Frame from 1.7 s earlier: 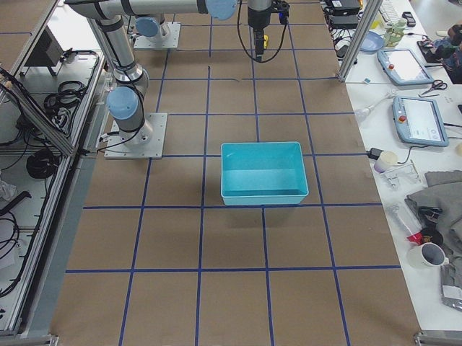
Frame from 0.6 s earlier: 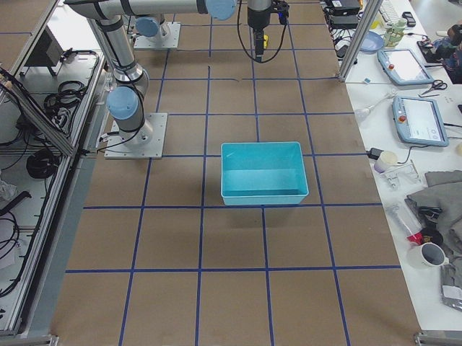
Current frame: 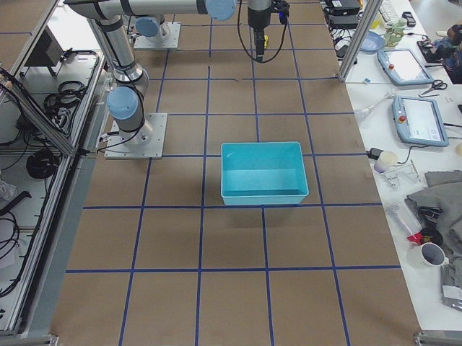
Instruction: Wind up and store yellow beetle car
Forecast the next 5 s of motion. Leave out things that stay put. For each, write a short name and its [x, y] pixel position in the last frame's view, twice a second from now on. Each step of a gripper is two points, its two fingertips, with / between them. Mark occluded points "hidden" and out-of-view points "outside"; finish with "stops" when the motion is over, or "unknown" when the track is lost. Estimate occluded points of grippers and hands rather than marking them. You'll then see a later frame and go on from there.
robot's left gripper: outside outside outside outside outside outside outside outside outside outside/[255, 1] [267, 7]/[257, 13]

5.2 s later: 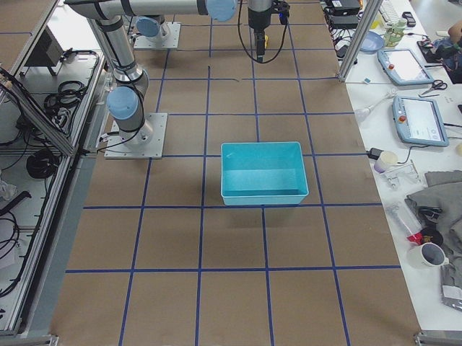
robot's left gripper: [269, 11]/[258, 15] [272, 25]/[257, 28] [276, 35]/[261, 36] [274, 42]/[259, 40] [269, 44]/[256, 42] [268, 43]/[257, 41] [267, 43]/[260, 42] [267, 41]/[260, 40] [267, 37]/[260, 37] [265, 32]/[259, 32] [265, 26]/[257, 26]

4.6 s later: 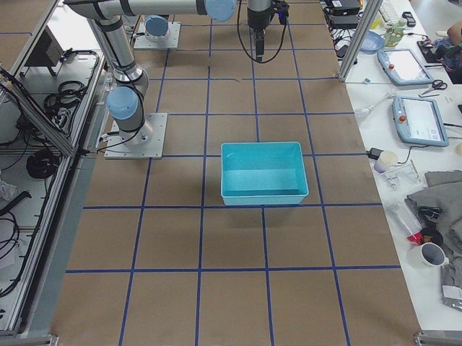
yellow beetle toy car: hidden hidden hidden [268, 86] [273, 113] [278, 139] stops
robot's left gripper: [265, 32]/[259, 31] [265, 25]/[257, 25] [268, 23]/[254, 22] [269, 20]/[255, 21] [270, 18]/[255, 19] [267, 9]/[254, 13] outside outside outside outside outside
robot's right gripper: [258, 47]/[259, 61] [257, 48]/[258, 62] [257, 48]/[258, 62] [257, 48]/[258, 62] [257, 48]/[258, 62] [257, 48]/[258, 62] [259, 47]/[260, 62] [260, 61]/[261, 75] [255, 79]/[260, 93] [261, 99]/[276, 109] [271, 127]/[291, 130]

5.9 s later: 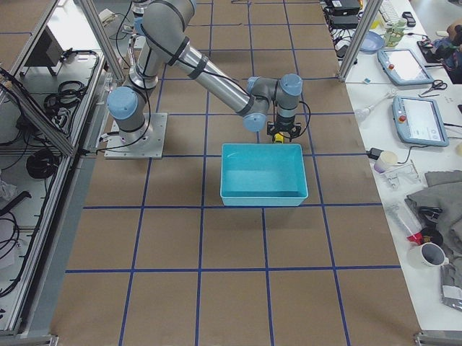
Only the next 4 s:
yellow beetle toy car: [278, 139] [279, 132] [280, 126] [274, 143] [269, 159] [263, 174] stops
robot's right gripper: [274, 140]/[290, 141] [275, 138]/[284, 139] [277, 123]/[286, 123] [272, 143]/[283, 143] [261, 167]/[272, 167] [258, 170]/[270, 169] [259, 147]/[282, 149] [256, 88]/[278, 96] [245, 51]/[258, 63]

